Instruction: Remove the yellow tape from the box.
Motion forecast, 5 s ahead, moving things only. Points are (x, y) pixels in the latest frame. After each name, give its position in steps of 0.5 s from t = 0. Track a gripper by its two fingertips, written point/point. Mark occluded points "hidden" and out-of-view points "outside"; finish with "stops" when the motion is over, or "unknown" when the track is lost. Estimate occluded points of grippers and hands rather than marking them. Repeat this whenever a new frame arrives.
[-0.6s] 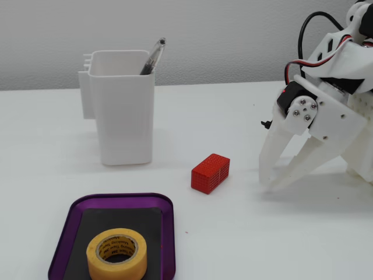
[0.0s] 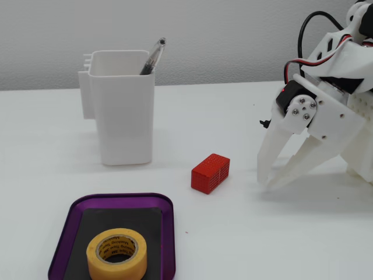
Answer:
yellow masking tape roll: (117, 257) (117, 257) (117, 257) (117, 257) (117, 257) (117, 257) (117, 257) (121, 245) (145, 227) (199, 201) (243, 185)
white robot gripper: (262, 183)/(269, 188) (246, 142)/(254, 150) (230, 101)/(238, 113) (177, 156)/(202, 155) (124, 211)/(166, 198) (113, 239)/(154, 225) (115, 242)/(154, 230) (127, 237)/(153, 233) (156, 224)/(172, 226) (208, 200)/(223, 202) (251, 185)/(265, 187)

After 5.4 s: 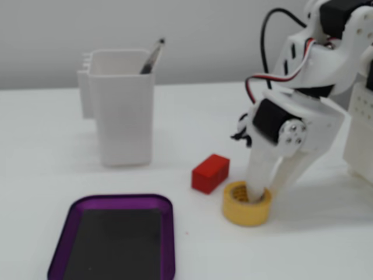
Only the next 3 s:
white robot gripper: (255, 201)/(270, 201) (237, 125)/(267, 135) (236, 139)/(264, 157) (247, 176)/(272, 187) (259, 180)/(272, 187) (264, 181)/(272, 187) (264, 181)/(272, 187)

